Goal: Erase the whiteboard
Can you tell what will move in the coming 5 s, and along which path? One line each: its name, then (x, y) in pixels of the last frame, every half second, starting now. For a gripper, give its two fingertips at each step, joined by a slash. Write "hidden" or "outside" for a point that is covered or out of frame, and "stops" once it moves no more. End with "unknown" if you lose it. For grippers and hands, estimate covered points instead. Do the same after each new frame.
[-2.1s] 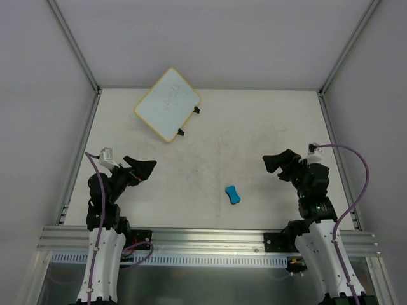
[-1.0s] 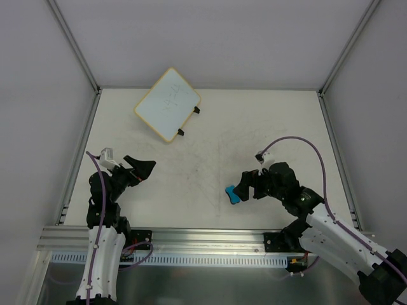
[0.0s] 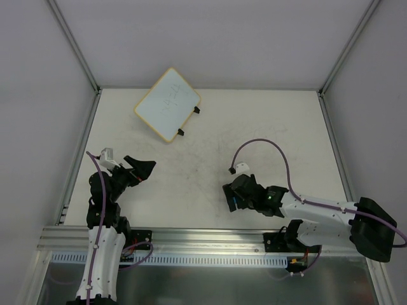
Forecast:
blue eraser: (233, 194) hidden hidden hidden hidden (207, 168) (185, 142) (182, 135) (179, 131) (175, 125) (174, 122)
robot's left gripper: (141, 167)/(154, 161) (141, 168)/(154, 162) (141, 168)/(154, 162) (140, 168)/(153, 161) (140, 167)/(152, 161) (138, 163)/(150, 155) (136, 142)/(148, 135) (140, 141)/(149, 133) (142, 134)/(151, 128) (144, 131)/(154, 126) (150, 128)/(157, 125)
robot's right gripper: (228, 201)/(244, 195) (228, 203)/(239, 199) (230, 201)/(240, 198) (231, 200)/(238, 198) (229, 196)/(236, 194) (207, 171)/(214, 169) (185, 149)/(191, 148) (183, 142)/(189, 142) (180, 138)/(186, 138) (173, 130)/(179, 130) (174, 130)/(180, 131)

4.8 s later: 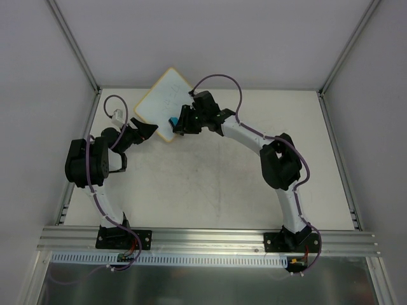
blue eraser: (175, 124) (172, 119) (172, 119) (172, 119) (166, 121) (164, 117) (165, 115) (172, 117) (164, 119) (162, 119) (171, 115)
robot's left gripper: (149, 129)/(156, 125) (153, 125)/(156, 124) (156, 124)/(157, 124) (157, 124)/(157, 124) (157, 125)/(157, 124) (157, 125)/(157, 125) (157, 126)/(157, 126) (157, 126)/(157, 126) stops
robot's right gripper: (175, 130)/(180, 131) (172, 125)/(177, 126) (172, 126)/(177, 127) (171, 125)/(177, 126) (166, 128)/(171, 129) (164, 123)/(169, 124) (163, 122)/(168, 122) (174, 124)/(179, 124) (165, 126)/(171, 126) (162, 126)/(168, 126) (176, 118)/(181, 119)

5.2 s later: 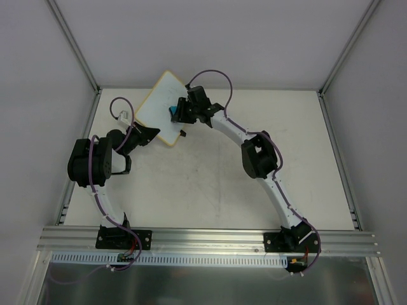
yellow-framed whiteboard: (167, 109) (166, 110) (164, 111) (164, 112) (166, 115) (167, 117) (168, 118) (169, 119) (172, 120) stops
blue eraser: (174, 113) (166, 116) (158, 118) (161, 115) (173, 112) (171, 116) (160, 125) (168, 124) (190, 116) (174, 124) (168, 120)
robot's left gripper: (159, 129)/(160, 129) (159, 132)/(159, 132) (159, 134)/(159, 133) (159, 133)/(160, 133) (161, 138)/(161, 138) (162, 139)/(162, 139) (163, 140)/(163, 140) (163, 141)/(164, 141) (166, 143)/(166, 143) stops
robot's right gripper: (173, 120)/(178, 121) (165, 124)/(171, 124) (158, 126)/(163, 126) (161, 123)/(166, 123) (174, 118)/(179, 118) (177, 120)/(183, 120) (162, 133)/(167, 132) (171, 130)/(176, 129) (190, 124)/(195, 124) (179, 129)/(185, 128) (164, 135)/(169, 133)

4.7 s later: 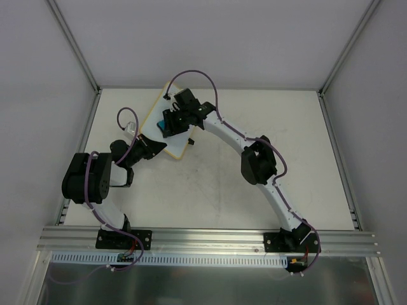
yellow-framed whiteboard: (172, 120) (175, 121) (176, 122) (177, 122) (177, 122) (177, 122) (177, 123) (176, 124) (176, 125) stops
blue eraser: (163, 128) (171, 116) (189, 111) (196, 108) (178, 110) (185, 111) (196, 112) (198, 112) (194, 112) (182, 114) (173, 115)
robot's left gripper: (166, 144)/(167, 143) (168, 144)/(169, 144) (169, 145)/(169, 145) (169, 145)/(170, 145) (169, 145)/(170, 145) (169, 145)/(170, 145) (169, 146)/(170, 145) (169, 147)/(170, 147) (169, 149)/(169, 148) stops
robot's right gripper: (166, 136)/(171, 134) (172, 124)/(177, 123) (195, 115)/(200, 116) (195, 115)/(200, 116) (176, 119)/(181, 119) (181, 118)/(186, 119) (197, 119)/(202, 120) (197, 119)/(202, 120) (196, 119)/(201, 120) (178, 123)/(184, 123) (174, 122)/(179, 122)

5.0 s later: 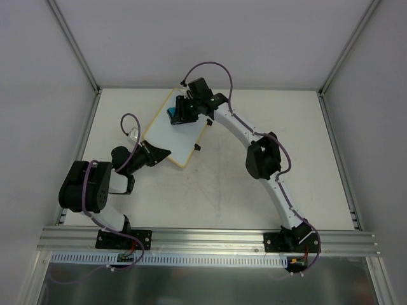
yellow-framed whiteboard: (177, 128) (181, 131) (182, 132) (182, 132) (182, 132) (182, 131) (183, 129) (184, 127) (184, 126) (187, 126) (188, 125)
blue eraser: (173, 115) (187, 108) (200, 112) (195, 114) (176, 119) (191, 118) (200, 119) (198, 122) (187, 126) (192, 132) (217, 156)
robot's left gripper: (170, 151)/(171, 151) (172, 154)/(173, 154) (173, 154)/(173, 154) (173, 155)/(173, 155) (173, 155)/(173, 155) (173, 154)/(174, 154) (174, 151)/(174, 151) (175, 149)/(176, 149) (175, 148)/(176, 148) (178, 148)/(178, 148) (178, 147)/(180, 147)
robot's right gripper: (174, 122)/(179, 122) (189, 114)/(194, 115) (198, 120)/(203, 121) (194, 121)/(200, 122) (176, 127)/(182, 127) (188, 126)/(193, 126) (200, 126)/(205, 127) (201, 129)/(206, 129) (186, 135)/(191, 135) (193, 140)/(199, 139) (220, 165)/(226, 164)

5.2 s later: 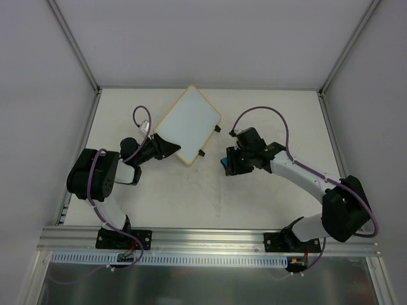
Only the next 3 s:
blue eraser: (226, 165) (237, 175) (243, 184) stops
robot's left gripper: (178, 146)/(180, 146) (176, 146)/(181, 145) (171, 153)/(178, 151) (163, 155)/(172, 156) (146, 160)/(161, 164) (149, 176)/(164, 176) (149, 176)/(164, 176)
robot's right gripper: (228, 173)/(234, 172) (238, 183)/(245, 181) (240, 185)/(258, 181) (239, 180)/(258, 176) (246, 176)/(265, 171) (251, 175)/(272, 171) (251, 175)/(272, 171)

